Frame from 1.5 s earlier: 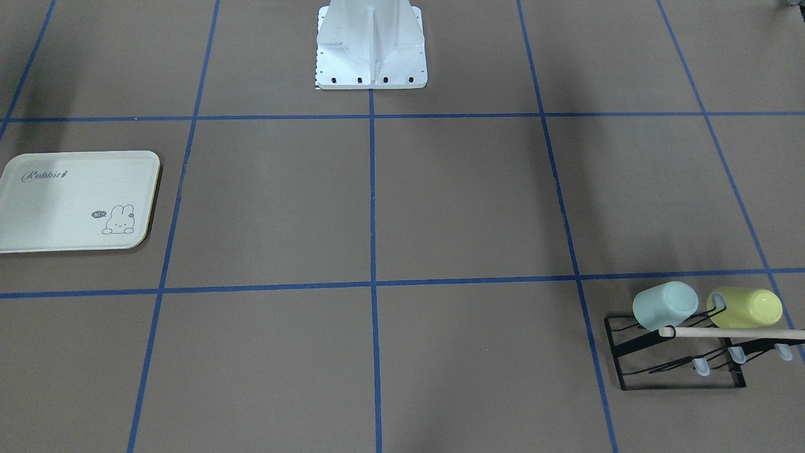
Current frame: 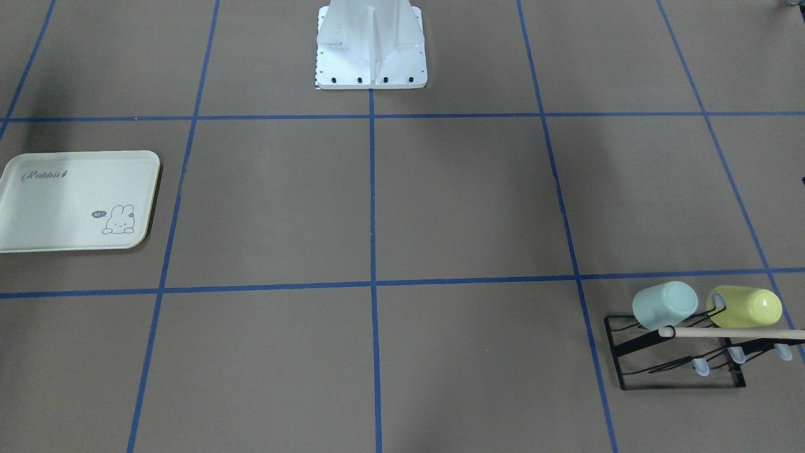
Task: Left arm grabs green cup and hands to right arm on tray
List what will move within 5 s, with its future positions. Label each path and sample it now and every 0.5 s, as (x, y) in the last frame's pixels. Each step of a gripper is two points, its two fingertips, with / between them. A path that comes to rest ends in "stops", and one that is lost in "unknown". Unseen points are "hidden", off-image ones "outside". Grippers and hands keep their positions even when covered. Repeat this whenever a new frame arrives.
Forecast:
pale green cup: (665, 305) (665, 305) (665, 305) (665, 305) (665, 305) (665, 305) (666, 303) (668, 299) (672, 291) (682, 271) (692, 251)
robot's left gripper: outside outside/(753, 233) (745, 283)/(688, 267) (703, 308)/(647, 294) (699, 321)/(643, 306) (702, 320)/(647, 304) (702, 317)/(651, 301) (695, 313)/(655, 301) (698, 299)/(658, 286) (758, 265)/(712, 255) (731, 250)/(690, 243)

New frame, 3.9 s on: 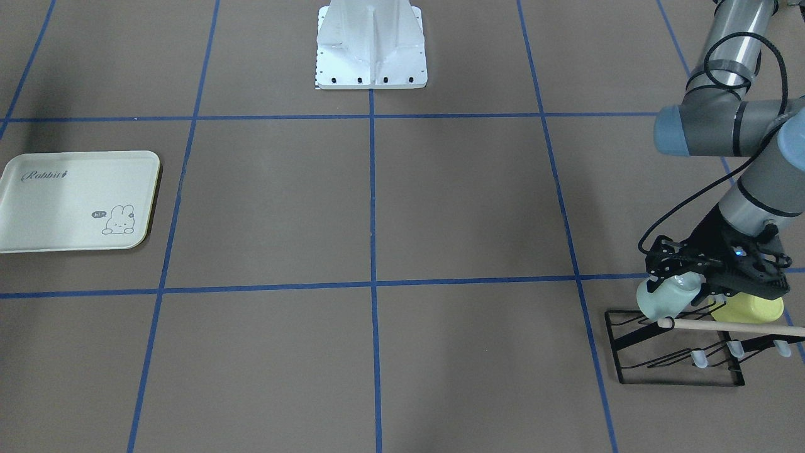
pale green cup: (670, 294) (680, 274) (690, 254) (653, 233) (587, 211) (529, 163) (473, 113) (443, 67) (418, 20) (405, 12) (399, 11)
robot's left gripper: (693, 302)/(654, 290) (753, 270)/(707, 260) (741, 251)/(699, 245) (672, 241)/(637, 233) (604, 217)/(576, 205) (528, 164)/(506, 142) (459, 103)/(442, 69) (434, 52)/(425, 9) (417, 31)/outside (409, 32)/outside (409, 36)/outside
robot's right gripper: outside outside outside (41, 191)/outside (110, 177)/(70, 213) (197, 109)/(182, 160) (288, 25)/(286, 89) outside/(320, 46) outside/(341, 29) outside/(355, 21) outside/(360, 16)

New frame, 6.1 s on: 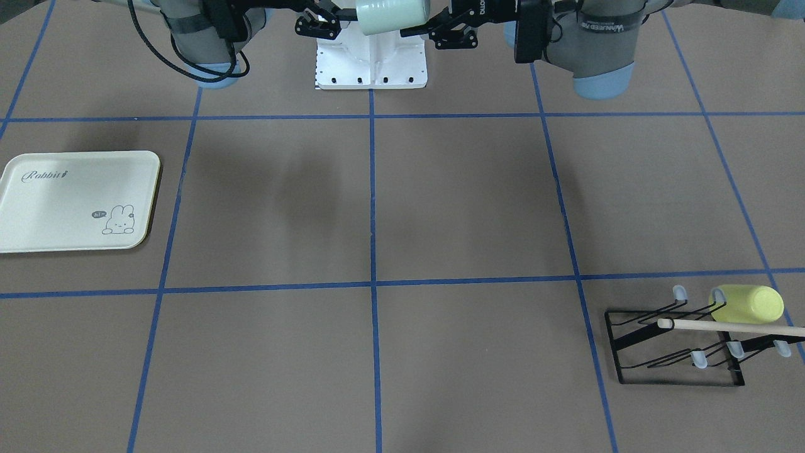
pale green cup: (392, 10) (388, 8) (384, 6) (368, 35) (351, 65) (325, 103) (265, 166) (192, 166) (117, 157) (53, 152) (53, 166)
robot's left gripper: (401, 32)/outside (394, 32)/outside (391, 29)/outside (401, 41)/outside (411, 45)/outside (434, 74)/(418, 19) (476, 132)/(445, 96) (532, 168)/(488, 145) (619, 182)/(565, 164) (747, 187)/(685, 168) outside/(771, 160)
robot's right gripper: outside/(366, 13) outside/(370, 8) outside outside (350, 12)/(350, 15) (332, 78)/(331, 81) (275, 150)/(274, 151) (207, 170)/(205, 171) (138, 155)/(136, 156) (78, 145)/(75, 145) (57, 147)/(54, 147)

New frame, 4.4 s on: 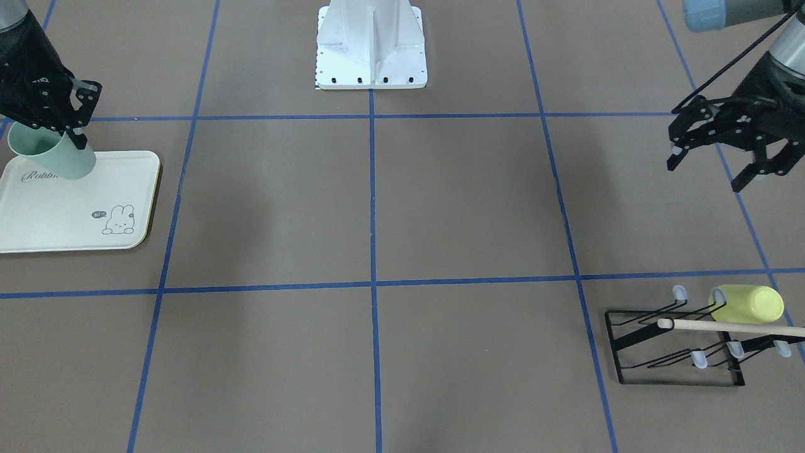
pale green cup: (53, 150) (53, 164) (53, 177) (57, 187) (73, 185) (85, 184) stops
robot's left gripper: (730, 188)/(670, 168) outside/(761, 160) outside outside outside outside outside outside outside outside outside
robot's right gripper: (83, 146)/(81, 146) (59, 145)/(56, 145) (58, 171)/(55, 171) (87, 187)/(85, 187) (110, 182)/(97, 183) (96, 169)/(49, 176) (15, 174)/outside outside outside outside outside

